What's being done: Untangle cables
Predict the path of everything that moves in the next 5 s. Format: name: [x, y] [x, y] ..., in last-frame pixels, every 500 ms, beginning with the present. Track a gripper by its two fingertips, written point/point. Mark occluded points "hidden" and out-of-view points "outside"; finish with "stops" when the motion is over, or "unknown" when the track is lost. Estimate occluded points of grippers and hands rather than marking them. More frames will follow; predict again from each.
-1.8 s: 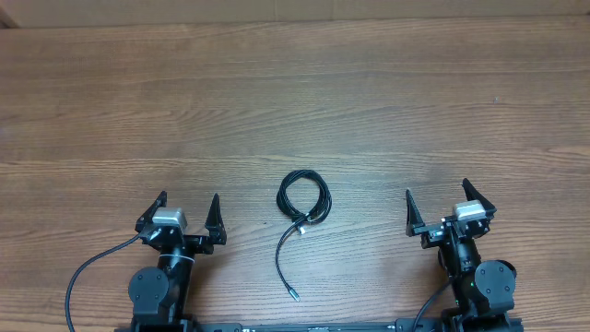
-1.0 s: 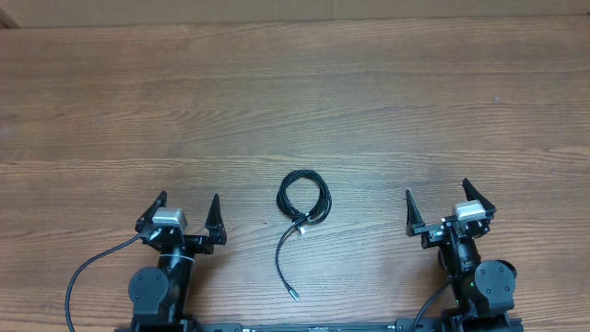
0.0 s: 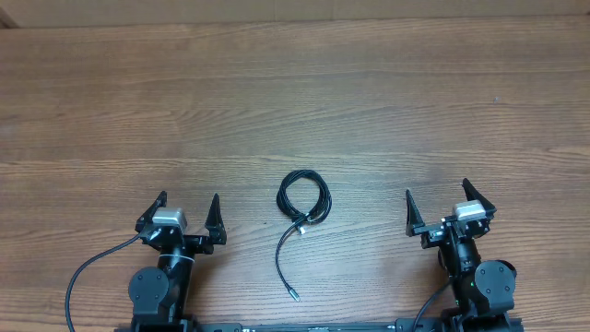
robot's left gripper: [167, 193]/[214, 195] [167, 193]/[214, 195] [167, 193]/[214, 195] [167, 193]/[214, 195] [167, 193]/[214, 195] [167, 193]/[214, 195] [167, 193]/[214, 195] [168, 192]/[216, 195] [172, 195]/[223, 206] [156, 217]/[214, 232] [175, 192]/[227, 204]
robot's right gripper: [411, 192]/[462, 182] [411, 192]/[462, 182] [411, 192]/[462, 182] [411, 192]/[462, 182] [411, 192]/[462, 182] [411, 192]/[462, 182] [411, 192]/[462, 182] [404, 195]/[453, 181] [396, 201]/[441, 184] [418, 214]/[470, 193] [418, 195]/[470, 181]

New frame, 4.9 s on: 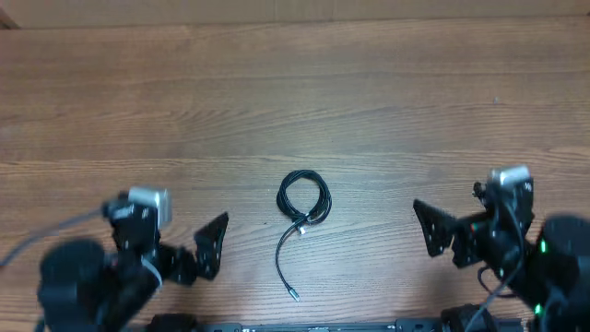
robot's left gripper: [169, 201]/[223, 215] [194, 172]/[239, 174] [233, 179]/[233, 179] [261, 205]/[261, 205] [264, 205]/[264, 205] [268, 185]/[268, 185] [268, 177]/[273, 176] [272, 175]/[278, 174] [273, 188]/[277, 187] [278, 192]/[283, 191] [285, 196]/[292, 195]
robot's right gripper: [420, 203]/[472, 187] [394, 184]/[439, 178] [399, 181]/[399, 181] [391, 182]/[394, 182] [379, 179]/[394, 184] [383, 171]/[386, 172] [380, 164]/[387, 167] [380, 170]/[386, 174] [367, 187]/[378, 194] [349, 181]/[362, 188] [333, 180]/[348, 188]

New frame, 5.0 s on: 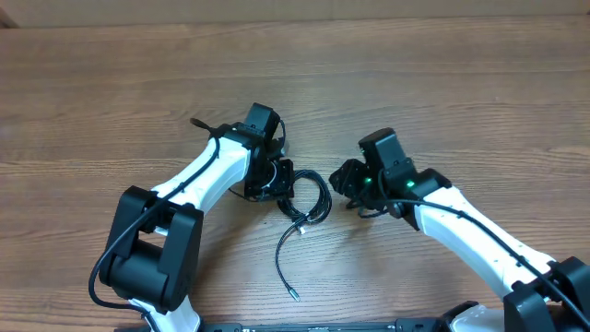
coiled black cable: [301, 210] [301, 210] [300, 210] [294, 213] [288, 217] [288, 217] [288, 218] [290, 219] [292, 223] [294, 226] [295, 228]
robot's left gripper: [285, 196]/[292, 195] [275, 201]/[286, 199] [265, 201]/[280, 198] [251, 199]/[264, 195] [252, 199]/[264, 195] [261, 205]/[271, 203] [263, 207]/[271, 206] [270, 207]/[270, 207] [278, 199]/[278, 199] [281, 200]/[281, 200] [292, 205]/[292, 205]
robot's right gripper: [333, 180]/[348, 188] [331, 189]/[345, 197] [331, 197]/[337, 200] [313, 215]/[316, 217] [303, 215]/[311, 218] [319, 197]/[329, 202] [320, 196]/[329, 201] [309, 197]/[323, 204] [297, 196]/[308, 200] [295, 201]/[306, 207] [299, 198]/[312, 204]

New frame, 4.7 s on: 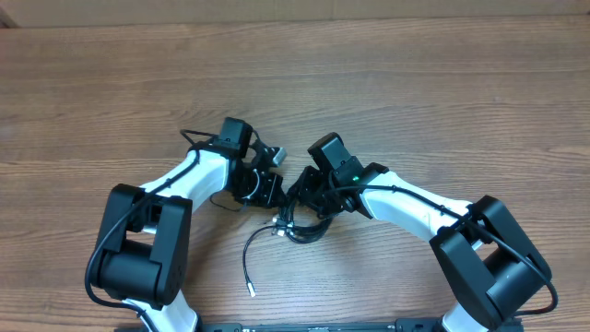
coiled black cable: [295, 227] [296, 228] [296, 230] [294, 231] [293, 232] [293, 232] [292, 232] [293, 219] [295, 206] [298, 207] [300, 208]
robot's left gripper: [286, 202]/[286, 202] [289, 205]/[289, 205] [287, 205]/[287, 205] [285, 206]/[285, 206] [281, 207]/[281, 207] [279, 210]/[280, 210] [280, 210]/[280, 210] [275, 205]/[275, 205] [274, 201]/[274, 201] [277, 204]/[277, 204] [278, 205]/[278, 205]
robot's right gripper: [292, 193]/[303, 200] [304, 200]/[316, 206] [301, 200]/[313, 206] [296, 200]/[307, 205] [297, 213]/[297, 213] [292, 208]/[300, 212] [291, 207]/[295, 209] [299, 203]/[299, 203] [292, 173]/[292, 173] [288, 154]/[288, 154] [308, 148]/[308, 148]

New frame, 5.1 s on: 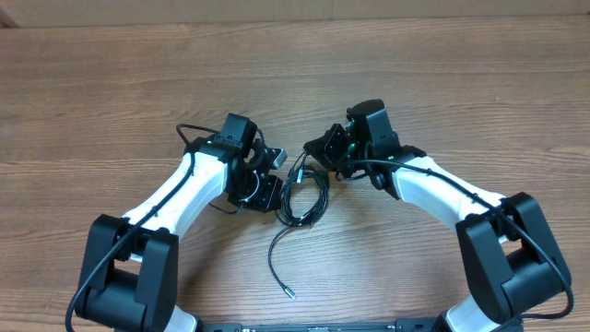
robot's right gripper: [309, 148]/[309, 148] [302, 141]/[302, 141] [308, 140]/[316, 152] [301, 168]/[306, 172] [307, 192]/[313, 195] [293, 208]/[302, 209] [289, 212]/[300, 213] [296, 202]/[306, 204] [291, 207]/[301, 208] [293, 198]/[293, 198] [305, 178]/[305, 178]

